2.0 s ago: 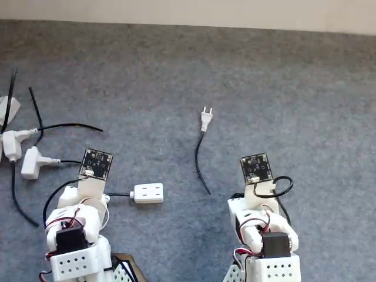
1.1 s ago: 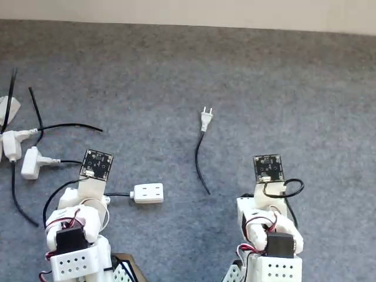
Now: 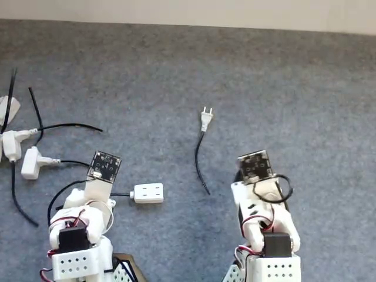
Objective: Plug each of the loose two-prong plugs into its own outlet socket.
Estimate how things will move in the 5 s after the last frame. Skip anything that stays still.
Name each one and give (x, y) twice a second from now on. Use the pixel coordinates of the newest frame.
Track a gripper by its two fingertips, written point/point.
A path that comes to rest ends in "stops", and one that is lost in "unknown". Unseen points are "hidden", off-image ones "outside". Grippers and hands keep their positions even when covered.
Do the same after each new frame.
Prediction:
white two-prong plug with cord: (206, 121) (206, 121) (206, 121) (206, 121) (206, 121) (206, 121) (211, 124) (211, 152) (214, 185) (214, 207) (213, 203)
left gripper: (92, 201)/(98, 203) (86, 201)/(92, 202) (86, 201)/(92, 202) (86, 201)/(92, 202) (86, 201)/(92, 202) (86, 201)/(92, 202) (86, 201)/(92, 202) (86, 201)/(92, 202) (86, 201)/(92, 202) (86, 201)/(92, 202) (83, 199)/(89, 200)
right gripper: (239, 172)/(245, 170) (222, 169)/(230, 165) (197, 143)/(214, 137) (186, 125)/(209, 120) (192, 124)/(213, 121) (199, 122)/(214, 121) (206, 125)/(216, 125) (207, 155)/(216, 152) (211, 190)/(220, 184) (213, 212)/(220, 206) (212, 208)/(220, 202)

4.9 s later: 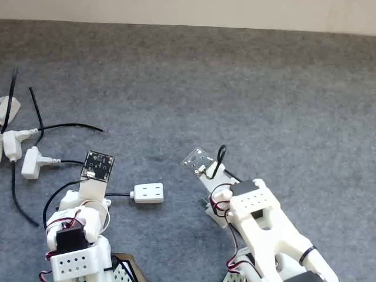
white two-prong plug with cord: (213, 206) (213, 189) (203, 164) (159, 147) (147, 166) (142, 177) (153, 168) (163, 175) (167, 187) (169, 199) (172, 211)
left gripper: (86, 201)/(92, 202) (69, 190)/(76, 191) (58, 176)/(67, 178) (52, 142)/(70, 148) (80, 139)/(117, 152) (105, 160)/(140, 173) (106, 169)/(143, 179) (88, 159)/(125, 163) (79, 155)/(116, 157) (79, 159)/(116, 161) (79, 162)/(117, 165)
right gripper: (212, 211)/(220, 205) (211, 195)/(220, 189) (200, 172)/(211, 166) (157, 159)/(169, 151) (146, 177)/(158, 170) (142, 188)/(153, 180) (156, 176)/(165, 169) (164, 182)/(173, 175) (168, 193)/(176, 186) (171, 206)/(178, 198) (174, 218)/(180, 210)

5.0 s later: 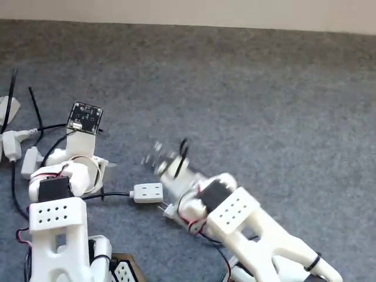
white two-prong plug with cord: (172, 211) hidden hidden hidden (163, 184) (156, 176) (155, 177) (157, 178) (161, 178) (155, 184) (155, 184)
left gripper: (79, 162)/(117, 165) (78, 165)/(116, 169) (79, 167)/(116, 172) (73, 170)/(110, 174) (66, 167)/(103, 172) (77, 155)/(121, 161) (97, 152)/(145, 163) (102, 156)/(148, 168) (97, 160)/(144, 168) (107, 162)/(151, 171) (94, 161)/(137, 169)
right gripper: (174, 218)/(180, 210) (177, 229)/(183, 220) (177, 227)/(183, 219) (173, 211)/(179, 203) (166, 194)/(174, 186) (161, 188)/(169, 180) (161, 189)/(169, 182) (161, 188)/(169, 181) (162, 186)/(170, 179) (155, 189)/(163, 183) (153, 188)/(161, 182)

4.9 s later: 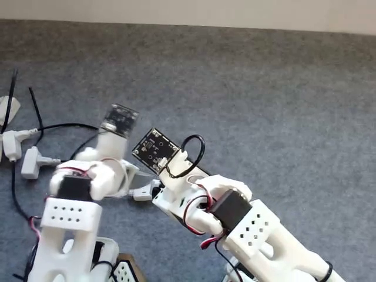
white two-prong plug with cord: (156, 186) (149, 179) (149, 180) (149, 182) (149, 183) (150, 184) (152, 186) (156, 188) stops
left gripper: (109, 165)/(153, 175) (35, 146)/(76, 145) (18, 155)/(49, 147) (0, 164)/(21, 150) (0, 164)/(21, 151) (0, 164)/(22, 151) (0, 164)/(22, 151) (0, 162)/(22, 149) (5, 150)/(28, 139) (18, 128)/(44, 124) (69, 154)/(83, 162)
right gripper: (155, 189)/(163, 183) (147, 185)/(155, 178) (147, 185)/(155, 178) (147, 185)/(154, 177) (148, 186)/(155, 179) (148, 187)/(155, 180) (151, 190)/(157, 182) (153, 193)/(160, 183) (159, 172)/(169, 160) (172, 119)/(190, 108) (214, 141)/(231, 135)

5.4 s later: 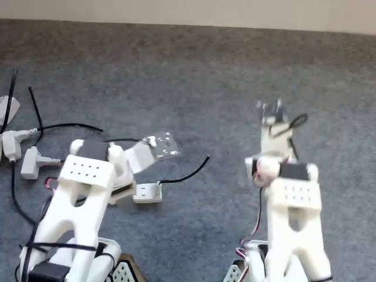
white two-prong plug with cord: (156, 188) (155, 183) (138, 152) (87, 107) (86, 107) (87, 106) stops
white outlet socket with cord: (146, 193) (145, 189) (131, 160) (84, 122) stops
left gripper: (117, 185)/(120, 204) (139, 179)/(144, 202) (125, 153)/(132, 169) (77, 119)/(93, 129) (77, 119)/(95, 129) (71, 128)/(91, 136) (63, 140)/(85, 144) (64, 161)/(81, 164) (77, 186)/(85, 188) (84, 195)/(91, 196) (86, 202)/(92, 203)
right gripper: (254, 173)/(267, 172) (245, 197)/(254, 195) (241, 187)/(249, 186) (242, 182)/(249, 181) (243, 187)/(250, 187) stops

